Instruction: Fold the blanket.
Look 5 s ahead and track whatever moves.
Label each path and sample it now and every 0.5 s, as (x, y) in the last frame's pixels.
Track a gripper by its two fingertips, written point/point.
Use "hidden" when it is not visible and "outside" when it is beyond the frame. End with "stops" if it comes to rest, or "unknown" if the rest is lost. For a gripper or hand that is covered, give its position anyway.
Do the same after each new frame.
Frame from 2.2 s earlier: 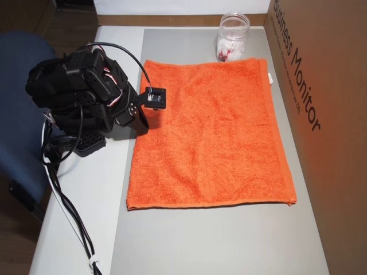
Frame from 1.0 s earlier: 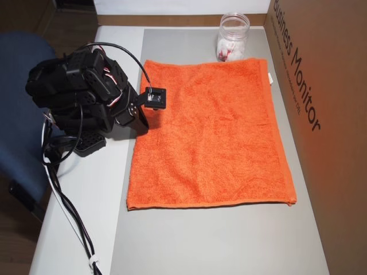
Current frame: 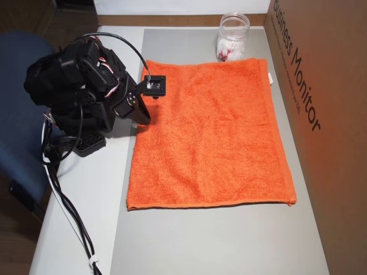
black robot gripper: (150, 123)/(148, 121) (154, 100)/(152, 97) (148, 79)/(146, 76) (144, 56)/(143, 54) (139, 44)/(138, 41) (139, 44)/(134, 41) (143, 48)/(134, 44) (148, 51)/(134, 46) (148, 58)/(132, 53) (150, 63)/(134, 59) (152, 67)/(137, 63)

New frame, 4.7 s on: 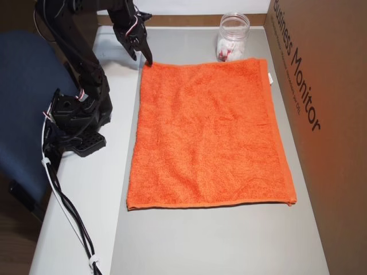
orange towel: (208, 136) (208, 136) (208, 136) (208, 136) (205, 134) (203, 132) (201, 130) (200, 128) (199, 126) stops
black robot gripper: (151, 65)/(136, 60) (153, 69)/(138, 64) (155, 73)/(140, 69) (156, 76)/(141, 72) (154, 74)/(143, 71) (152, 73)/(145, 69) (150, 69)/(146, 66) (149, 60)/(145, 58) (148, 52)/(145, 49) (152, 47)/(149, 44) (156, 48)/(153, 45)

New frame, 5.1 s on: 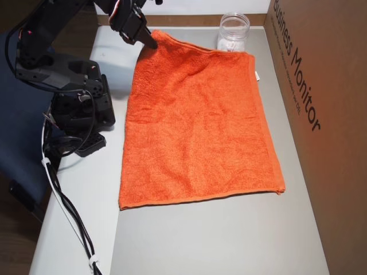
orange towel: (198, 125) (199, 125) (202, 129) (203, 133) (206, 137) (214, 145) (217, 151) (219, 154) (222, 156) (224, 159) (227, 162)
black robot gripper: (157, 48)/(154, 45) (164, 46)/(161, 44) (178, 48)/(175, 45) (190, 58)/(187, 55) (204, 65)/(202, 61) (227, 70)/(225, 65) (244, 96)/(243, 90) (256, 113)/(256, 106) (265, 142)/(265, 135) (269, 166)/(269, 159) (271, 181)/(271, 173)

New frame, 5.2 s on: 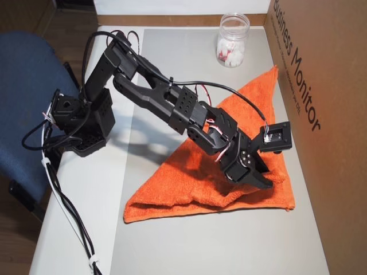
black robot gripper: (272, 186)/(272, 177) (274, 188)/(274, 180) (276, 184)/(276, 175) (276, 201)/(275, 179) (269, 205)/(270, 177) (256, 200)/(262, 170) (243, 195)/(253, 163) (227, 191)/(240, 160) (208, 189)/(224, 159) (190, 186)/(208, 158) (160, 184)/(179, 168)

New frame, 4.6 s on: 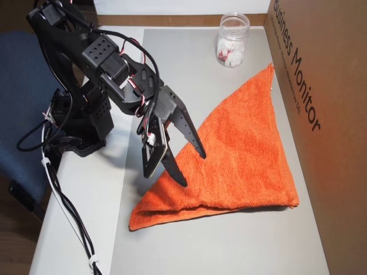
orange towel: (231, 163) (231, 163) (231, 163) (231, 163) (231, 163) (231, 163) (230, 163) (227, 166) (221, 171) (216, 176) (218, 175)
black robot gripper: (186, 186)/(205, 158) (153, 184)/(172, 170) (124, 183)/(144, 183) (128, 195)/(148, 192) (132, 206)/(151, 201) (135, 210)/(154, 208) (137, 211)/(152, 212) (137, 213)/(149, 215) (135, 214)/(144, 217) (132, 212)/(141, 214) (143, 194)/(151, 195)

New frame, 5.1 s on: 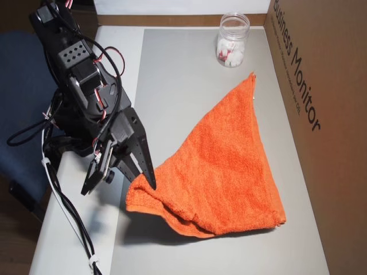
orange towel: (219, 174) (231, 164) (231, 155) (232, 149) (233, 145) (234, 142) (235, 142) (236, 145) (236, 149) stops
black robot gripper: (146, 190)/(155, 190) (174, 148)/(183, 146) (197, 103)/(204, 96) (214, 82)/(220, 73) (232, 69)/(237, 59) (239, 65)/(243, 56) (245, 65)/(248, 58) (247, 75)/(250, 69) (245, 87)/(248, 80) (246, 93)/(249, 85) (248, 91)/(251, 81)

